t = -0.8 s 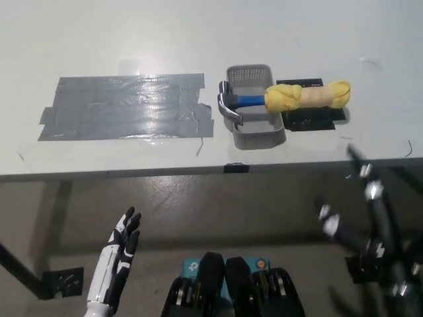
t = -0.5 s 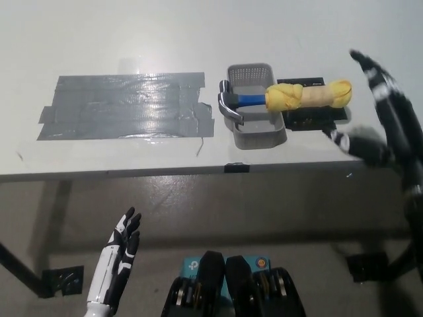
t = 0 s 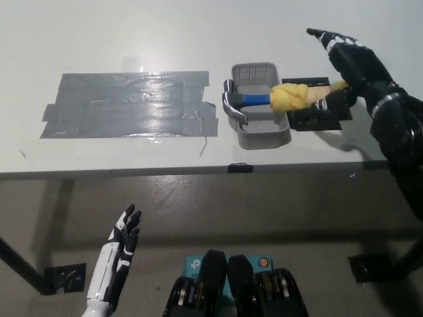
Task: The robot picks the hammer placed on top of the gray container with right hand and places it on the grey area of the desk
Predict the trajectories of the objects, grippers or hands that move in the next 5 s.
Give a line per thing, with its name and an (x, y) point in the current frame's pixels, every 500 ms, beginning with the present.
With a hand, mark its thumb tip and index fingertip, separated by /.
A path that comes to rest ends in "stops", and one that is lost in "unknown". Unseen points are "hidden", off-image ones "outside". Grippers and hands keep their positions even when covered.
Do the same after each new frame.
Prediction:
hammer with yellow-wrapped handle: (287, 98) (287, 98) (287, 98) (287, 98) (288, 98) (289, 96) (290, 65) (273, 25) (201, 35) (140, 89) (152, 123)
left robot hand: (137, 229)/(133, 205) (137, 229)/(132, 204) (139, 232)/(132, 203) (141, 233)/(133, 202) (141, 232)/(133, 202) (140, 232)/(133, 201) (140, 228)/(134, 197) (142, 224)/(136, 192) (144, 225)/(139, 193) (150, 227)/(146, 194) (164, 232)/(155, 196)
right robot hand: (311, 107)/(307, 30) (299, 120)/(295, 54) (291, 125)/(281, 65) (292, 126)/(279, 68) (294, 124)/(287, 75) (295, 120)/(294, 80) (298, 89)/(295, 49) (284, 50)/(281, 10) (218, 58)/(209, 17) (160, 108)/(138, 59) (170, 142)/(151, 98)

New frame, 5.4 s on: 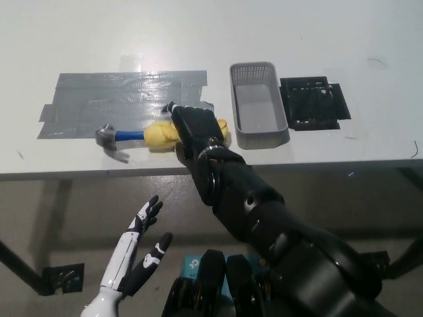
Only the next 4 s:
hammer with yellow-wrapped handle: (163, 134) (170, 125) (172, 124) (167, 134) (161, 145) stops
left robot hand: (170, 233)/(157, 195) (173, 234)/(158, 196) (174, 234)/(158, 197) (176, 230)/(161, 192) (179, 224)/(164, 185) (170, 215)/(161, 181) (161, 207)/(158, 176) (154, 230)/(149, 199) (149, 237)/(144, 205)
right robot hand: (178, 149)/(163, 110) (176, 140)/(178, 94) (165, 126)/(181, 86) outside outside outside (309, 232)/(343, 145) (283, 276)/(308, 202) (277, 284)/(300, 211)

